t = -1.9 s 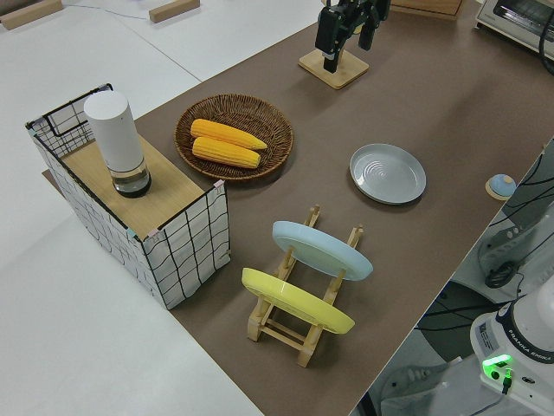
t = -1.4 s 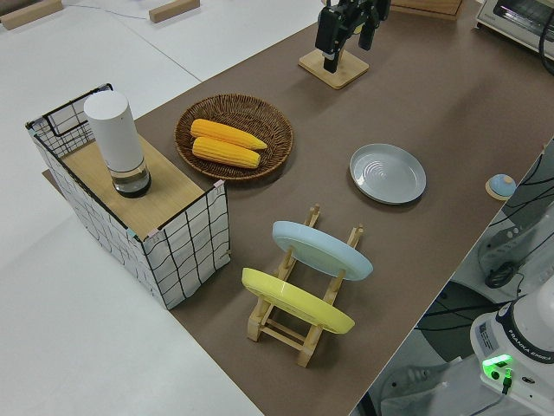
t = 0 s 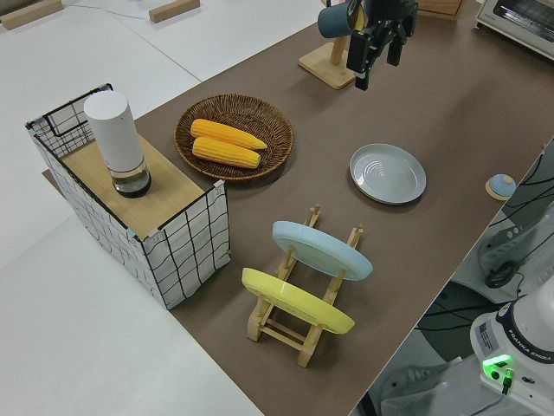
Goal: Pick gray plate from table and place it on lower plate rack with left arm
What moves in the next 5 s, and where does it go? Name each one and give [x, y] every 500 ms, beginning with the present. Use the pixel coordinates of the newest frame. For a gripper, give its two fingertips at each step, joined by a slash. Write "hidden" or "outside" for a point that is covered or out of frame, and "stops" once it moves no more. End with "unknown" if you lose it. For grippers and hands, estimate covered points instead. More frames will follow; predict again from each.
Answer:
gray plate: [388, 173] [388, 173] [388, 173] [388, 173] [388, 173] [388, 173] [388, 173] [388, 172] [388, 171] [388, 169] [394, 156]
black robot gripper: [361, 88]/[393, 63] [362, 118]/[391, 94] [362, 149]/[389, 125] [362, 176]/[387, 152] [361, 192]/[384, 169] [359, 196]/[382, 174] [357, 200]/[379, 180] [359, 196]/[375, 182] [362, 192]/[371, 183] [365, 187]/[369, 183] [375, 170]/[378, 165]

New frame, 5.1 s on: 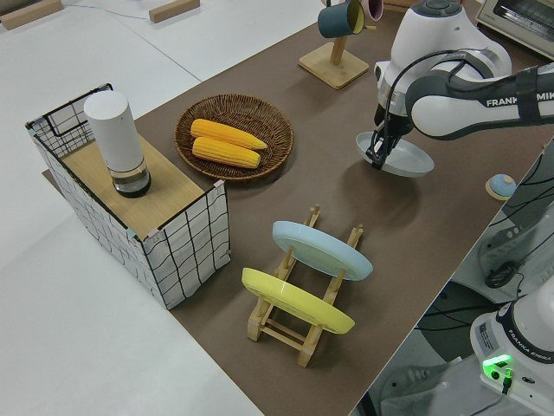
gray plate: [395, 154] [399, 134] [404, 115] [407, 98] [389, 128] [373, 155] [364, 172] [358, 183] [354, 190] [350, 198] [348, 201]
black robot gripper: [377, 167]/[379, 163] [381, 145]/[384, 141] [385, 124]/[389, 119] [389, 104]/[392, 100] [379, 120]/[382, 116] [370, 135]/[372, 131] [366, 149]/[368, 145] [362, 160]/[364, 156] [357, 168]/[359, 164] [353, 176]/[355, 172] [351, 179]/[353, 175]

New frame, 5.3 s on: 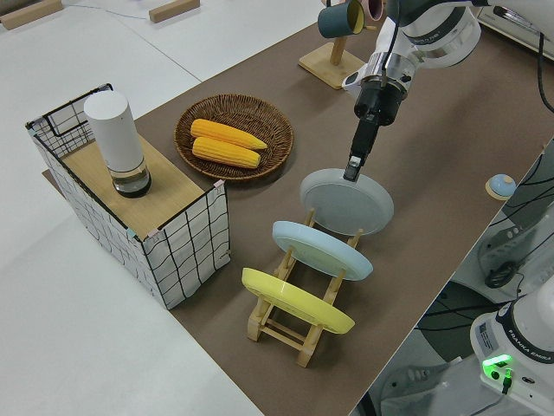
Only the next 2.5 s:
gray plate: [347, 202] [345, 205] [343, 209] stops
black robot gripper: [350, 180]/[352, 176] [351, 171]/[357, 162] [353, 162]/[362, 148] [354, 150]/[367, 131] [360, 100]/[376, 80] [365, 54]/[384, 32]

